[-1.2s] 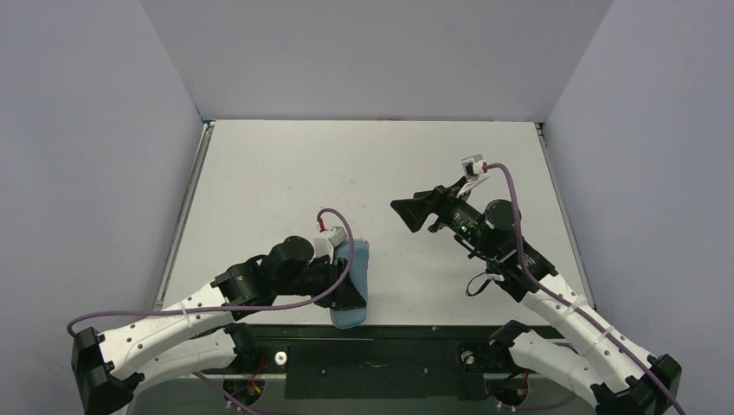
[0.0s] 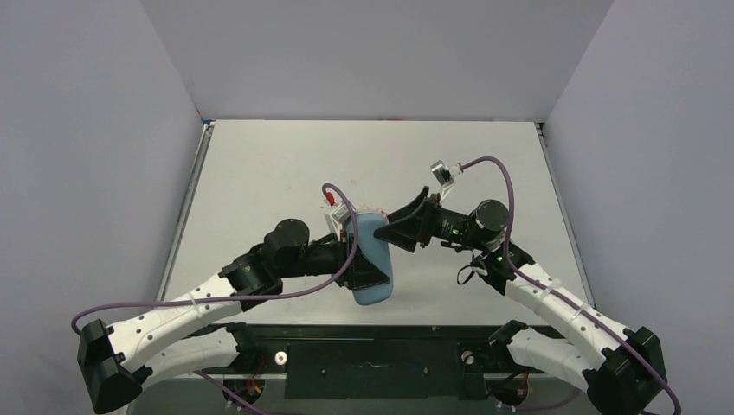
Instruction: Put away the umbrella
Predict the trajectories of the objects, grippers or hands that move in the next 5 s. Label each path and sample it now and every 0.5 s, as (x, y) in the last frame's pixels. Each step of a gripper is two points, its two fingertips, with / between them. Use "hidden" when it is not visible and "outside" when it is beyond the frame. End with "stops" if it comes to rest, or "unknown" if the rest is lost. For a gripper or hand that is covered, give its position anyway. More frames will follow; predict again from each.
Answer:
light blue umbrella case: (370, 258) (370, 260) (371, 260) (364, 249) (354, 234) (352, 225) stops
robot's left gripper: (383, 274)/(388, 277) (381, 270)/(389, 275) (356, 263)/(372, 272) (307, 259)/(334, 266) (274, 251)/(307, 257) (274, 250)/(307, 256) (270, 249)/(304, 254) (261, 239)/(296, 238) (237, 234)/(270, 231) (247, 216)/(279, 216) (244, 215)/(276, 212)
robot's right gripper: (375, 232)/(377, 224) (370, 229)/(370, 228) (370, 234)/(371, 233) (376, 241)/(377, 241) (363, 224)/(365, 224) (347, 192)/(364, 197) (376, 209)/(398, 211) (395, 214)/(420, 207) (418, 212)/(450, 206) (457, 207)/(491, 210) (483, 210)/(516, 220)

